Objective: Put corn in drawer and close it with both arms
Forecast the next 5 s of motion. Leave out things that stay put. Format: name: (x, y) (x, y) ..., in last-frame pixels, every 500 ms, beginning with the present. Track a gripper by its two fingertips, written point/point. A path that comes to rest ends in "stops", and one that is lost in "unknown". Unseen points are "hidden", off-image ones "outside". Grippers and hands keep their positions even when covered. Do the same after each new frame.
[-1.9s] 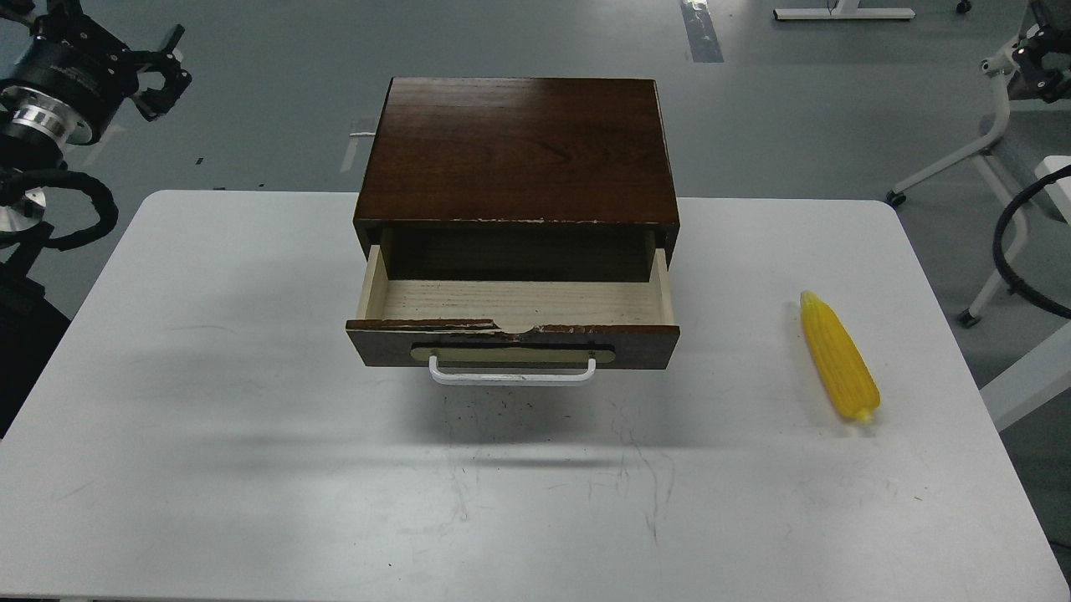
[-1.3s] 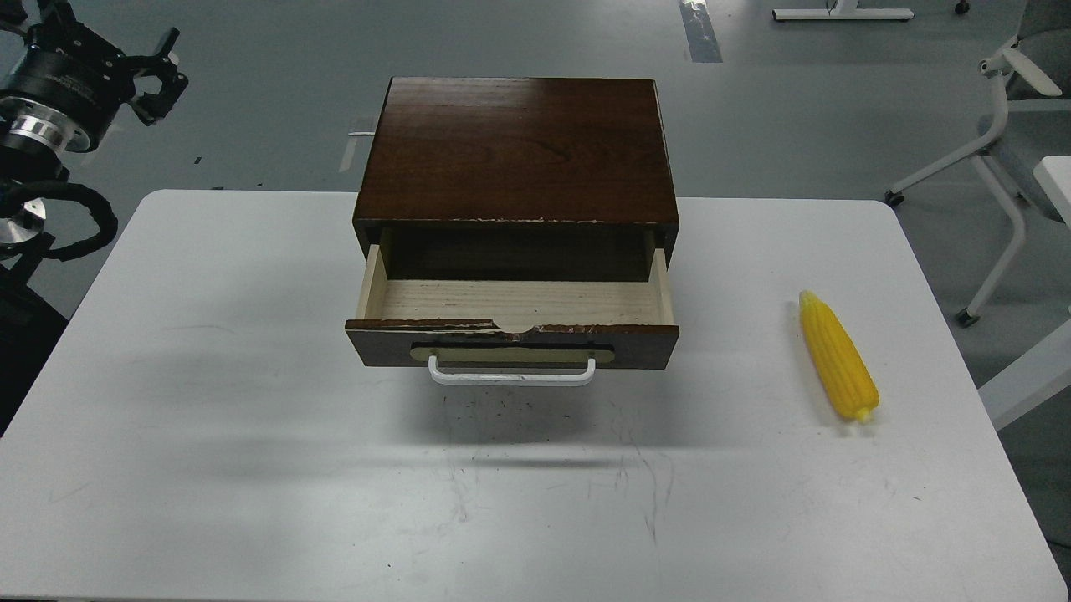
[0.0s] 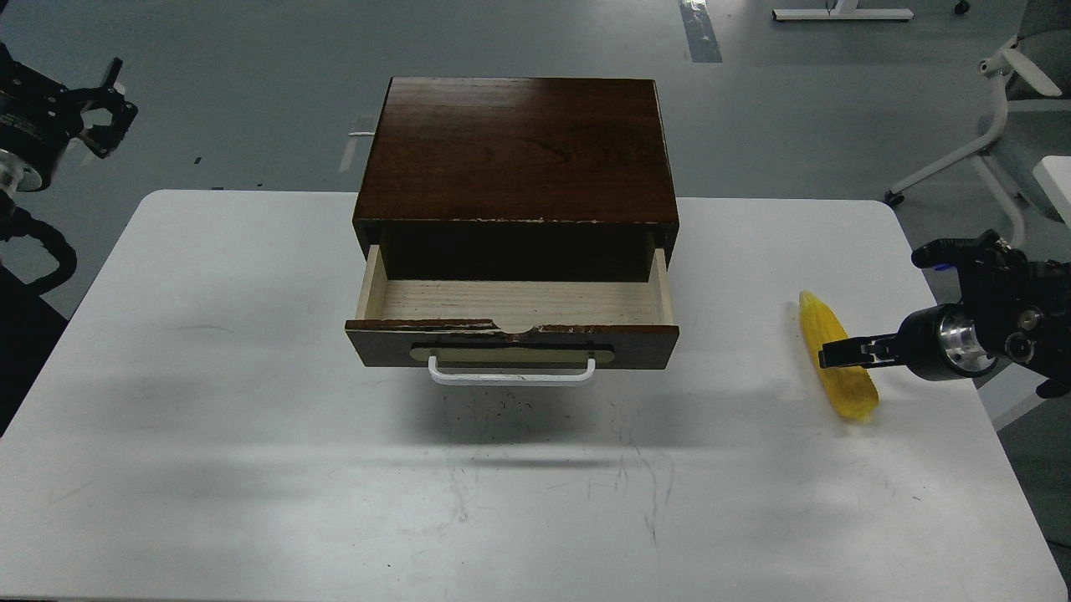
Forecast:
yellow corn cob: (838, 356) (831, 336) (785, 172) (615, 121) (517, 223) (520, 285) (502, 276) stops
robot's left gripper: outside/(100, 55) outside/(96, 64) (32, 27)/(123, 89) (44, 30)/(130, 93) (13, 24)/(102, 91) outside/(75, 79) outside/(87, 35) outside/(317, 40) (462, 293)/(462, 292) (483, 390)/(483, 390) (496, 405)/(496, 405)
robot's right gripper: (823, 359)/(875, 359) (828, 352)/(833, 352) (819, 138)/(819, 138) (579, 118)/(579, 118) (542, 256)/(547, 235) (519, 289)/(536, 223) (548, 58)/(610, 51) outside/(781, 9) outside/(954, 47) outside/(970, 52) outside/(974, 54)

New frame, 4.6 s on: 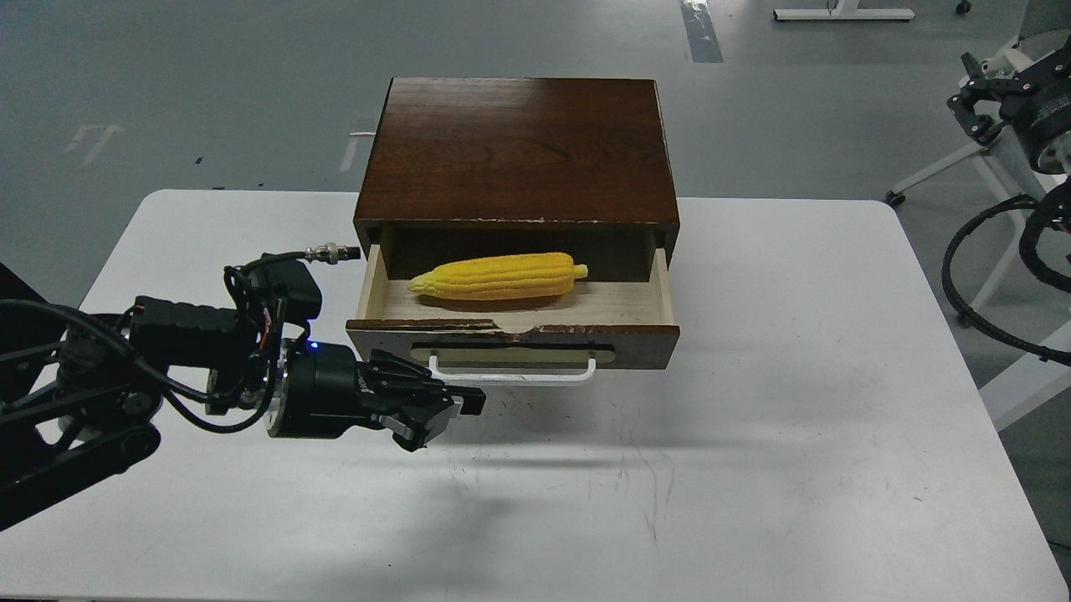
wooden drawer with white handle: (515, 301) (515, 301) (515, 301) (515, 299) (512, 291) (513, 273) (515, 255) (516, 247) (516, 242) stops
robot's left gripper: (487, 401)/(487, 401) (490, 403)/(490, 403) (477, 406)/(477, 406) (475, 393)/(475, 393) (474, 378)/(474, 378) (458, 341)/(458, 341) (448, 317)/(448, 317) (453, 311)/(453, 311) (451, 303)/(451, 303) (459, 296)/(459, 296) (468, 285)/(468, 285)

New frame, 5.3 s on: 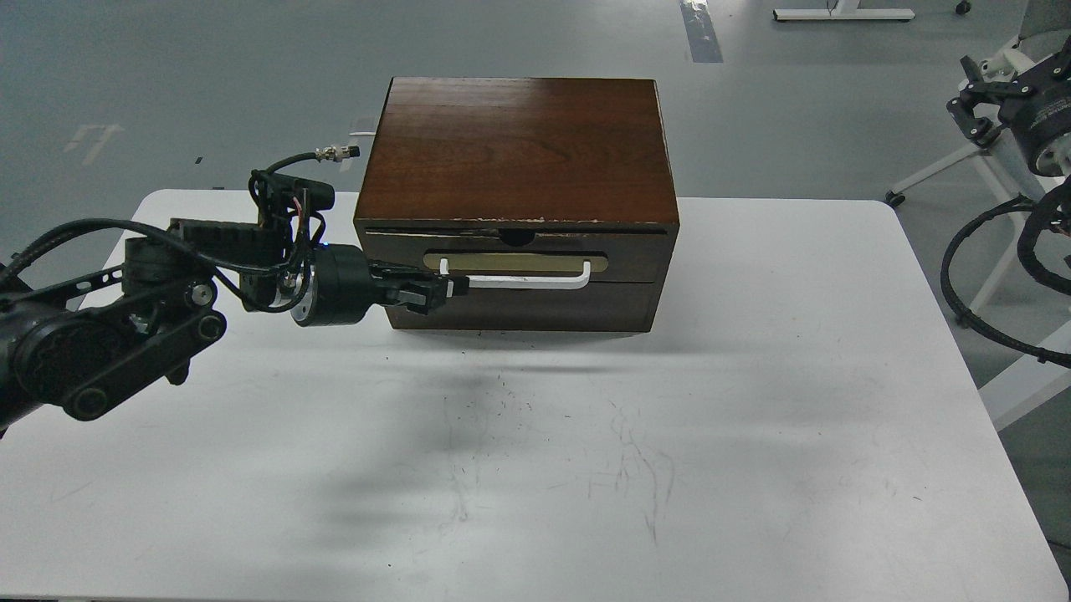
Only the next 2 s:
robot's left gripper: (471, 283)/(471, 283) (476, 279)/(476, 279) (514, 258)/(503, 258) outside/(328, 42) (76, 25)/(161, 83)
robot's right gripper: outside/(974, 57) outside/(974, 57) outside/(981, 52) outside/(989, 43) outside/(992, 80)

